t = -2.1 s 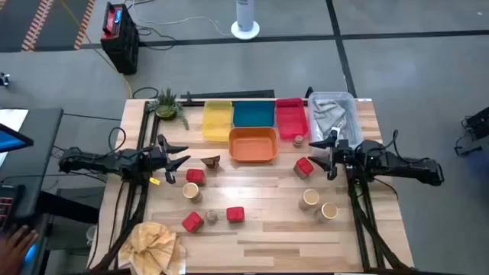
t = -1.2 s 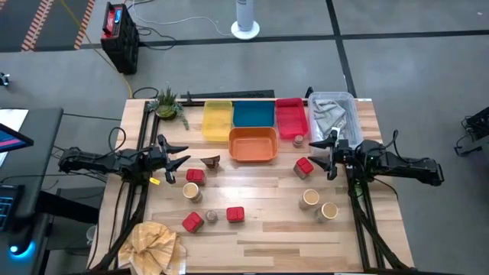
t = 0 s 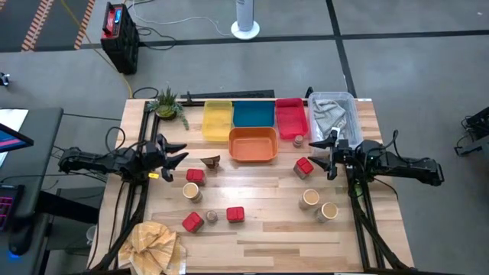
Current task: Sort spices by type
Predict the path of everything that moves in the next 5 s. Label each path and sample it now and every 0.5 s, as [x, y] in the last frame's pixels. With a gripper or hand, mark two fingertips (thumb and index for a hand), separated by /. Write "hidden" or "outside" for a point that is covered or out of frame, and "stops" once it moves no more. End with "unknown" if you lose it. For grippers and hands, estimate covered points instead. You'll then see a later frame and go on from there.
robot's left gripper: [189, 148]/[190, 155] [189, 149]/[190, 156] [190, 143]/[193, 149] [195, 139]/[200, 148] [192, 133]/[197, 142] [192, 132]/[197, 142] [193, 135]/[197, 145] stops
robot's right gripper: [307, 158]/[308, 144] [307, 158]/[308, 144] [310, 154]/[310, 141] [300, 160]/[302, 147] [296, 168]/[301, 154] [303, 176]/[315, 163] [304, 174]/[316, 164] [299, 171]/[310, 160] [288, 178]/[300, 167] [287, 183]/[295, 170] [282, 181]/[286, 170]

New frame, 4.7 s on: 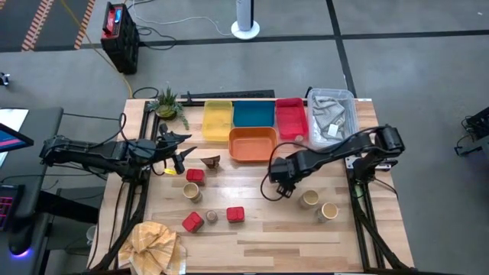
red-lidded square spice jar: hidden hidden [274, 112] hidden hidden [250, 112] [249, 112] hidden [249, 111] stops
hand on the right: outside outside outside outside [260, 272]/[257, 251] [268, 272]/[266, 248] [271, 271]/[268, 244] outside outside outside outside
robot's right gripper: [286, 182]/[293, 171] [273, 173]/[275, 162] [274, 119]/[280, 108] [256, 111]/[258, 100] [249, 114]/[245, 104] [250, 114]/[249, 104] [249, 116]/[249, 105] [244, 117]/[244, 102] [235, 177]/[230, 162] [233, 210]/[227, 193] [231, 224]/[230, 204]

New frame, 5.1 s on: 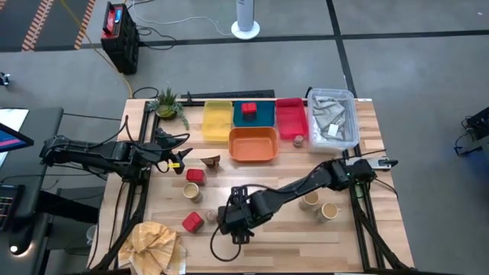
robot's left gripper: [187, 140]/[192, 148] [188, 143]/[193, 152] [189, 145]/[193, 154] [189, 146]/[193, 155] [191, 145]/[194, 154] [195, 146]/[199, 156] [196, 145]/[199, 154] [196, 144]/[200, 154] [196, 144]/[199, 154] stops
robot's right gripper: [232, 225]/[231, 206] [229, 224]/[231, 204] [231, 221]/[233, 201] [232, 218]/[234, 203] [237, 197]/[237, 184] [241, 126]/[242, 114] [252, 122]/[251, 111] [246, 121]/[245, 110] [244, 121]/[244, 108] [238, 119]/[239, 106] [221, 152]/[221, 137]

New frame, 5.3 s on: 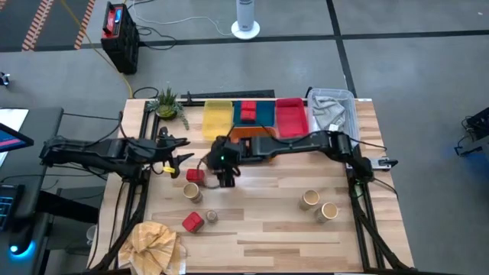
round spice jar with wooden lid: [193, 192] [193, 192] [193, 192] [193, 192] [196, 189] [204, 180] [213, 172] [228, 153] [241, 142] stops
robot's left gripper: [191, 144]/[194, 154] [191, 176]/[188, 186] [190, 188]/[187, 199] [196, 183]/[193, 202] [197, 181]/[195, 199] [198, 184]/[195, 198] [212, 168]/[211, 183] [227, 140]/[227, 154] [245, 132]/[246, 145] [245, 134]/[246, 147] [245, 130]/[246, 145]
robot's right gripper: [213, 174]/[212, 158] [215, 194]/[214, 178] [217, 205]/[216, 189] [225, 198]/[225, 182] [225, 203]/[225, 186] [232, 198]/[232, 182] [243, 191]/[244, 176] [258, 171]/[263, 156] [267, 165]/[272, 151] [274, 170]/[279, 155] [281, 169]/[286, 153]

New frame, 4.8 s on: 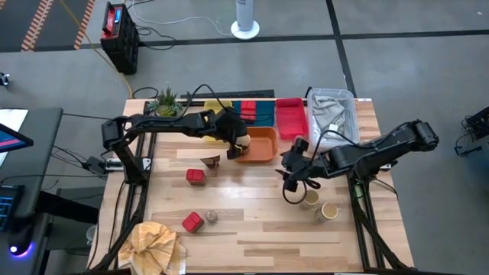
robot's left gripper: [245, 133]/[246, 148] [236, 129]/[236, 146] [220, 146]/[218, 164] [216, 146]/[215, 164] [215, 143]/[215, 161] [214, 142]/[214, 160] [213, 142]/[214, 160] [213, 142]/[214, 159] [215, 153]/[215, 169] [211, 161]/[211, 177] [210, 160]/[210, 177]
robot's right gripper: [275, 170]/[280, 154] [290, 185]/[296, 171] [296, 198]/[306, 186] [302, 204]/[308, 190] [306, 208]/[307, 192] [309, 206]/[311, 187] [315, 206]/[316, 188] [309, 203]/[311, 187] [276, 176]/[277, 160] [265, 145]/[265, 130] [263, 143]/[264, 126]

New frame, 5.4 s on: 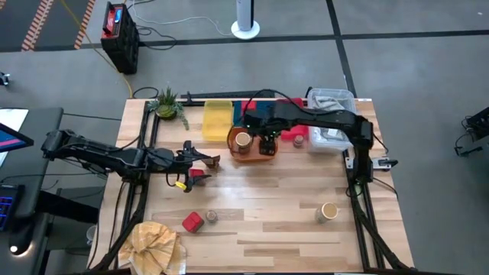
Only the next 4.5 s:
robot's left gripper: [210, 158]/[211, 175] [210, 165]/[210, 181] [210, 173]/[208, 188] [208, 173]/[207, 188] [208, 174]/[206, 189] [206, 178]/[203, 192] [203, 171]/[201, 186] [199, 169]/[198, 184] [196, 162]/[195, 178] [196, 164]/[195, 179]
robot's right gripper: [266, 144]/[269, 127] [292, 195]/[297, 177] [313, 214]/[321, 194] [327, 216]/[339, 198] [325, 215]/[338, 198] [318, 220]/[327, 208] [279, 200]/[284, 186] [256, 165]/[255, 149] [256, 147]/[255, 132] [256, 150]/[254, 134]

